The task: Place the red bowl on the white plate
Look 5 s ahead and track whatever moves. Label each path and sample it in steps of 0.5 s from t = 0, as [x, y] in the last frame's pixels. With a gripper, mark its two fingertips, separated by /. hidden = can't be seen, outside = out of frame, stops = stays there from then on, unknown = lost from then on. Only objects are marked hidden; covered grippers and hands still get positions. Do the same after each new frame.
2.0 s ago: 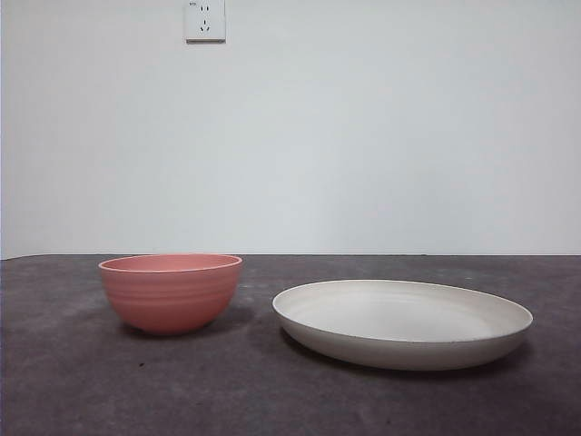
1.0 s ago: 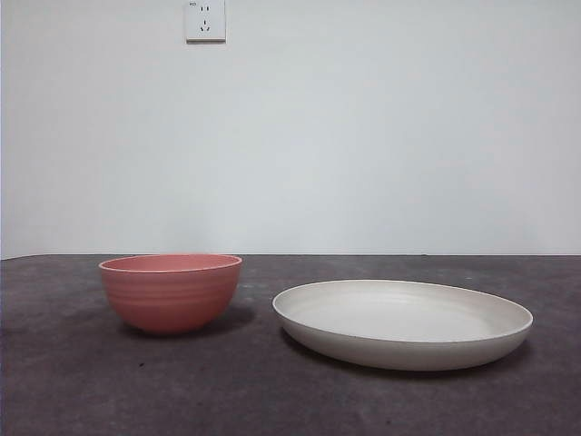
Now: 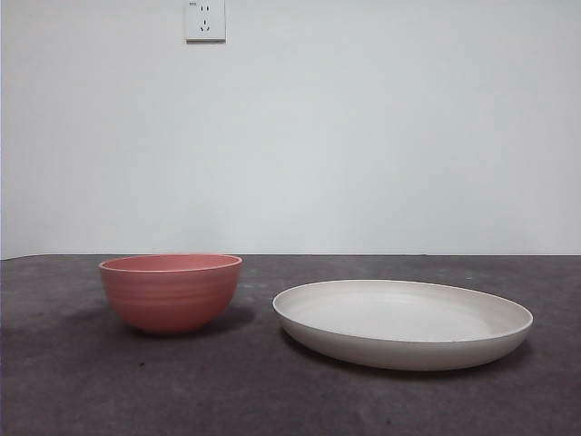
red bowl: [170, 294] [170, 294] [170, 294] [170, 294] [170, 294] [185, 284] [267, 231] [378, 244] [396, 293] stops
left gripper: outside outside [32, 61]/[119, 24] [47, 177]/[134, 142] [80, 269]/[156, 252] [119, 291]/[144, 284] [206, 224]/[219, 220] [316, 228]/[324, 226] [329, 268]/[351, 264] [304, 204]/[390, 187] [282, 98]/[369, 62]

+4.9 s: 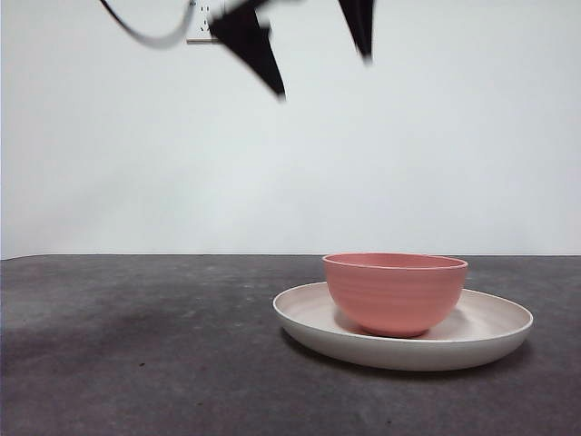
red bowl: [395, 294] [395, 294] [395, 294] [395, 294] [395, 294] [395, 294] [395, 294] [395, 294] [394, 292] [385, 277] [347, 237]
white plate: [402, 324] [402, 324] [402, 324] [402, 324] [402, 324] [402, 324] [402, 324] [402, 324] [401, 322] [395, 305] [352, 265]
right gripper: outside outside outside outside [514, 65]/[579, 102] [494, 157]/[562, 193] [479, 248]/[540, 280] [479, 295]/[519, 314] [486, 316]/[495, 320] [482, 298]/[490, 302] [439, 260]/[448, 264]

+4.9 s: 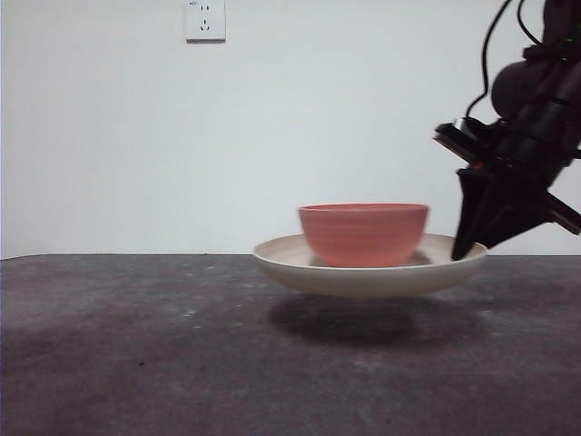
red bowl: [363, 237] [282, 236] [255, 270] [257, 287] [260, 291] stops
white plate: [370, 264] [281, 266] [253, 300] [254, 317] [256, 322] stops
right gripper: [455, 260]/[464, 263] [375, 263]/[384, 267] [353, 294]/[362, 298] [343, 296]/[367, 312] [358, 279]/[404, 304] [375, 161]/[449, 202] outside outside outside outside outside

